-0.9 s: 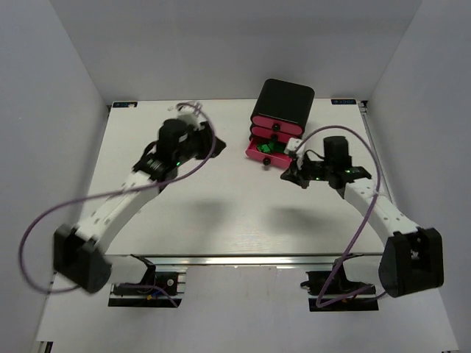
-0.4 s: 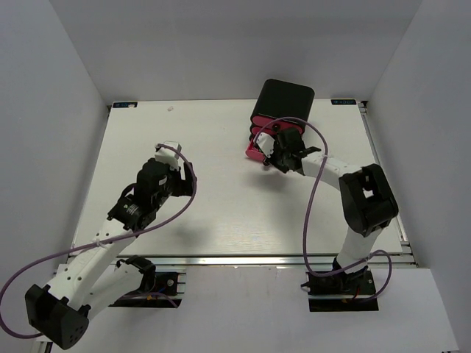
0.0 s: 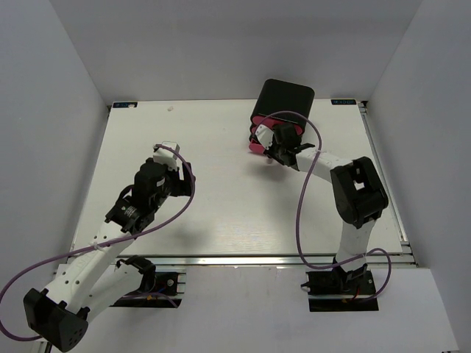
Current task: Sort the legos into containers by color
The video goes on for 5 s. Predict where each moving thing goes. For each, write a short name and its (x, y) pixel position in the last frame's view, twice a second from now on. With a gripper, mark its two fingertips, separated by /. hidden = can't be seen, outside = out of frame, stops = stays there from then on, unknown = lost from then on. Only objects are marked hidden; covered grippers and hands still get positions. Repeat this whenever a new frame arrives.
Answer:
pink drawer with black knob: (272, 144) (273, 142) (274, 141) (274, 141) (274, 141) (274, 141) (273, 146) (271, 152) stops
robot's right gripper: (280, 153)/(280, 153) (276, 148)/(276, 148) (272, 144)/(272, 144) (273, 143)/(273, 143) (273, 144)/(273, 143) (271, 147)/(272, 144) (269, 149)/(270, 147) (265, 161)/(267, 155) (266, 144)/(268, 141) (267, 153)/(268, 153) (263, 157)/(263, 155)

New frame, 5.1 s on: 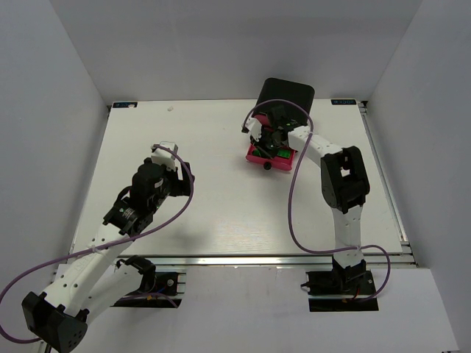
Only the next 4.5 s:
pink drawer with black knob: (271, 154) (271, 154) (271, 154) (272, 150) (274, 140) (275, 135) stops
robot's right gripper: (262, 156)/(263, 155) (266, 146)/(267, 144) (268, 170)/(268, 170) (277, 162)/(277, 162) (281, 150)/(281, 150) (283, 146)/(283, 146) (281, 145)/(281, 145) (277, 144)/(277, 144) (264, 153)/(270, 138) (268, 165)/(285, 150)

